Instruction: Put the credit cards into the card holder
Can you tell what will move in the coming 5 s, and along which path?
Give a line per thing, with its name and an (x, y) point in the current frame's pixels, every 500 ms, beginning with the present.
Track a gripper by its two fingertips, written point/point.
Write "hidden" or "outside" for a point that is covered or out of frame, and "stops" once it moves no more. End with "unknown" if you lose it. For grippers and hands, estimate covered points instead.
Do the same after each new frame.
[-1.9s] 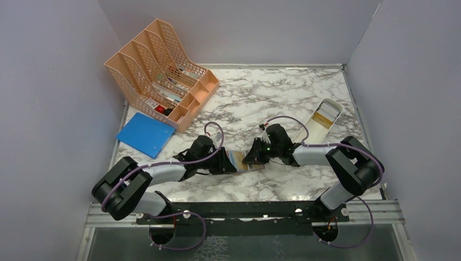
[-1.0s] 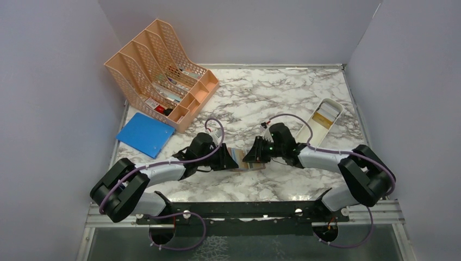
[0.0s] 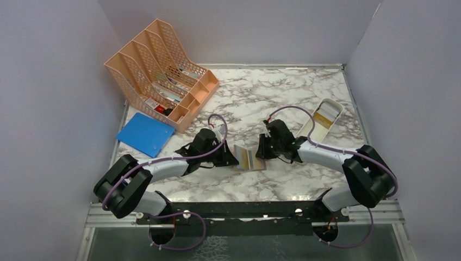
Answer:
white oblong tray: (319, 123) (319, 123) (319, 123) (319, 123) (319, 123) (317, 127) (315, 130) stops
gold card with dark stripe: (243, 158) (245, 159) hidden hidden hidden hidden hidden (259, 161) stops
robot's right gripper: (256, 155)/(260, 155) (252, 155)/(255, 155) (252, 155)/(255, 155) (254, 158)/(257, 158) (258, 148)/(265, 147) (272, 122)/(282, 119) (310, 113)/(318, 111) (319, 119)/(328, 115) (323, 117)/(331, 112) stops

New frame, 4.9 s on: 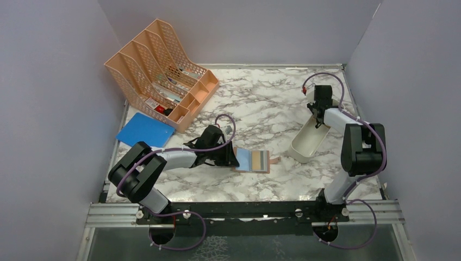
white oblong tray: (315, 132) (315, 132) (315, 132) (315, 132) (315, 132) (315, 131) (316, 131) (316, 131) (316, 131) (318, 129) (321, 124)
gold credit card: hidden (322, 122) (322, 122) (322, 123) (322, 122) (323, 121) (324, 119) (327, 111) (304, 96) (268, 134) (257, 153)
robot's right gripper: (325, 117)/(331, 114) (327, 113)/(331, 111) (324, 116)/(331, 112) (325, 120)/(332, 116) (327, 118)/(331, 116) (329, 117)/(330, 117) (327, 117)/(327, 117) (333, 99)/(333, 99) (307, 97)/(307, 97) (271, 137)/(271, 137) (260, 154)/(260, 154)

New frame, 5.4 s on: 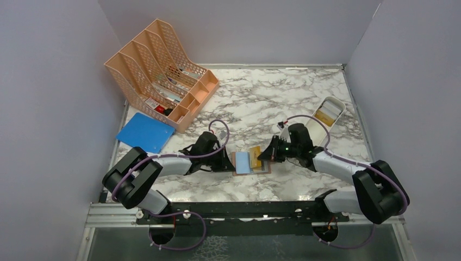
gold credit card: (256, 157) (254, 160) (253, 161) (252, 162) (250, 163) (246, 164) (243, 164) (241, 163) stops
robot's right gripper: (258, 158)/(258, 158) (256, 161)/(256, 161) (257, 163)/(257, 163) (251, 165)/(252, 165) (252, 163)/(256, 163) (246, 160)/(251, 161) (245, 163)/(249, 163) (259, 158)/(264, 158) (266, 158)/(271, 158) (267, 158)/(276, 158) (268, 158)/(276, 158)

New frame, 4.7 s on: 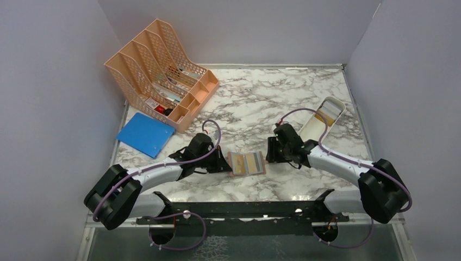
robot's left gripper: (231, 169)/(231, 169) (231, 169)/(231, 169) (241, 164)/(244, 163) (249, 161)/(254, 160) (248, 156)/(248, 156) (247, 158)/(247, 158) (246, 158)/(247, 158) (245, 158)/(246, 158) stops
robot's right gripper: (267, 158)/(277, 157) (268, 158)/(269, 158) (265, 158)/(265, 158) (264, 158)/(264, 158) (263, 159)/(263, 159) (261, 157)/(263, 157) (259, 158)/(259, 158) (263, 155)/(266, 155) (268, 157)/(270, 157) (272, 151)/(274, 151) (266, 156)/(267, 156)

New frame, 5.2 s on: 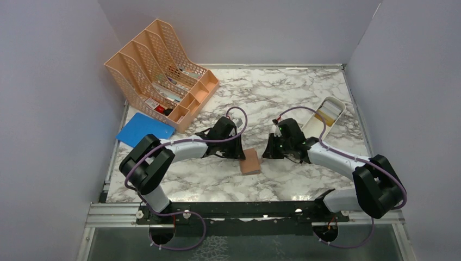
robot's right gripper: (263, 156)/(264, 156) (259, 158)/(260, 158) (257, 159)/(257, 160) (259, 160)/(260, 160) (259, 161)/(260, 161) (259, 163)/(261, 163) (258, 162)/(259, 163) (257, 162)/(258, 162) (255, 160)/(256, 160) stops

